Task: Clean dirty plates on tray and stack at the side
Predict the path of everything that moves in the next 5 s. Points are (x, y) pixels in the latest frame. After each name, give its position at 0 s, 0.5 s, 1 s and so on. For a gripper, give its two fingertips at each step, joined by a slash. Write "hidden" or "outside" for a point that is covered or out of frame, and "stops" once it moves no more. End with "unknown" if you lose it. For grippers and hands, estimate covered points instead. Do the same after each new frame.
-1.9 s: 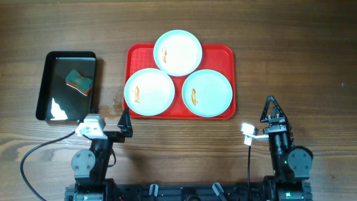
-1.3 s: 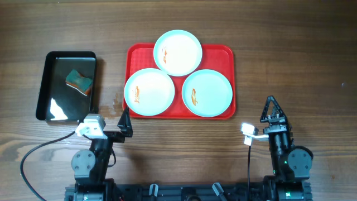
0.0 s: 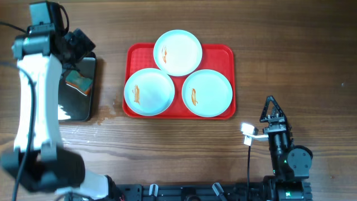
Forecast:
green and orange sponge: (79, 82) (79, 82) (78, 81) (73, 79) (70, 79) (71, 80) (72, 82) (74, 81) (76, 80) stops
robot's left gripper: (64, 68)/(87, 47) (76, 88)/(88, 75) (81, 84)/(81, 84) (75, 85)/(75, 85) (74, 85)/(74, 85) (67, 75)/(67, 75) (67, 75)/(67, 75) (69, 75)/(69, 75) (71, 75)/(71, 75) stops
robot's right gripper: (275, 106)/(269, 97) (275, 106)/(269, 97) (275, 106)/(269, 97) (275, 106)/(269, 97) (275, 106)/(269, 97) (275, 106)/(269, 97) (261, 106)/(255, 100) (214, 146)/(218, 128) (220, 139)/(237, 107) (243, 96)/(273, 54) (244, 48)/(272, 50)

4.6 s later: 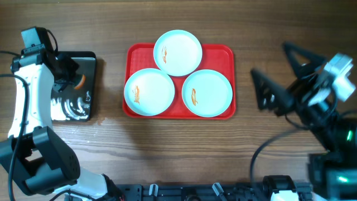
green and orange sponge: (77, 80) (78, 80) (74, 80) (81, 84) (81, 83) (104, 80) (122, 85) (139, 91) (149, 94) (146, 95) (154, 94)
robot's left gripper: (73, 75)/(73, 74) (74, 73)/(74, 73) (69, 74)/(69, 74) (77, 77)/(77, 77) (77, 76)/(77, 76) (101, 72)/(101, 72) (127, 79)/(127, 79) (141, 85)/(141, 85) (160, 91)/(160, 91) (144, 88)/(144, 88) (154, 86)/(155, 86)
robot's right gripper: (254, 66)/(284, 44) (229, 44)/(254, 48) (162, 69)/(188, 73) (168, 80)/(178, 80) (168, 82)/(174, 82) (171, 85)/(173, 85) (174, 88)/(175, 88) (177, 89)/(177, 89) stops

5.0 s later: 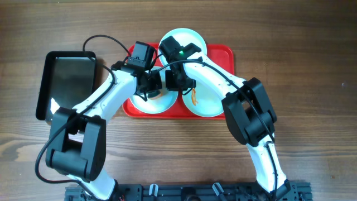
green and orange sponge: (154, 94) (144, 95) (136, 96) (137, 95) (138, 93) (149, 95) (152, 99) (140, 94) (126, 87) (99, 86) (89, 86)
light blue plate: (153, 90) (152, 89) (151, 88) (151, 90) (151, 91) (153, 90) (154, 88) (153, 86) (148, 78) (138, 66) (144, 60)
robot's left gripper: (154, 86)/(155, 86) (158, 92)/(158, 92) (134, 87)/(134, 87) (160, 81)/(160, 81) (143, 81)/(143, 81) (146, 92)/(146, 92) (158, 95)/(158, 95) (133, 86)/(133, 86) (124, 65)/(124, 65) (90, 80)/(90, 80) (87, 81)/(87, 81)
robot's right gripper: (177, 89)/(178, 89) (178, 88)/(179, 88) (176, 89)/(176, 89) (177, 89)/(177, 89) (178, 88)/(178, 88) (176, 89)/(177, 89) (179, 88)/(179, 88) (177, 87)/(178, 87) (177, 87)/(177, 87) (164, 66)/(165, 66) (183, 57)/(183, 57)

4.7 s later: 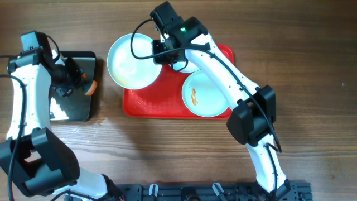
green and orange sponge: (89, 86) (89, 86) (90, 85) (90, 85) (91, 85) (100, 84) (107, 82) (107, 82) (107, 82) (109, 82) (114, 82)
light blue plate: (134, 61) (151, 60) (163, 58) (158, 59) (169, 57) (250, 40) (277, 70) stops
light blue plate: (187, 49) (187, 49) (187, 49) (187, 49) (187, 49) (187, 49) (187, 49) (187, 49) (187, 49) (181, 56) (166, 72)
robot's left gripper: (86, 81)/(86, 81) (87, 80)/(87, 80) (87, 80)/(87, 80) (87, 80)/(87, 80) (87, 80)/(87, 80) (98, 78)/(98, 78) (105, 76)/(105, 76) stops
robot's right gripper: (161, 59)/(161, 59) (190, 50)/(190, 50) (173, 49)/(174, 49) (169, 50)/(170, 50) (171, 57)/(172, 57) (292, 46)/(292, 46) (293, 74)/(296, 77) (198, 47)/(217, 51) (205, 49)/(219, 52) (209, 54)/(214, 55) (192, 55)/(192, 55)

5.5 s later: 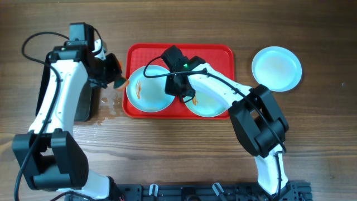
green and orange sponge: (120, 82) (133, 91) (134, 93) (136, 93) (145, 87) (137, 96) (131, 96) (131, 90) (131, 84) (139, 85) (150, 90)
robot's left gripper: (120, 75)/(120, 75) (144, 85)/(144, 85) (153, 92)/(153, 92) (129, 90)/(129, 90) (152, 80)/(152, 80) (129, 94)/(129, 94) (130, 86)/(130, 86) (146, 95)/(146, 95) (122, 85)/(122, 85) (141, 70)/(141, 70) (158, 90)/(158, 90)

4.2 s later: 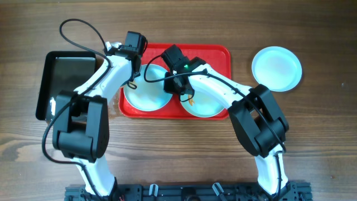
green and orange sponge: (132, 82) (143, 87) (154, 92) (134, 97) stops
light blue plate: (148, 88) (148, 88) (149, 88) (148, 86) (148, 80) (164, 64) (184, 45) (185, 51) (211, 56) (285, 65) (277, 69)
robot's left gripper: (118, 75)/(118, 75) (147, 89)/(147, 89) (157, 89)/(157, 89) (127, 93)/(127, 93) (126, 84)/(126, 84) (130, 90)/(130, 90) stops
robot's right gripper: (173, 89)/(173, 89) (173, 89)/(174, 89) (174, 89)/(174, 89) (172, 90)/(172, 90) (173, 85)/(173, 85) (203, 46)/(203, 46) (208, 30)/(208, 30) (205, 36)/(206, 36) (243, 49)/(243, 49) (306, 74)/(308, 76) (227, 78)/(238, 81)

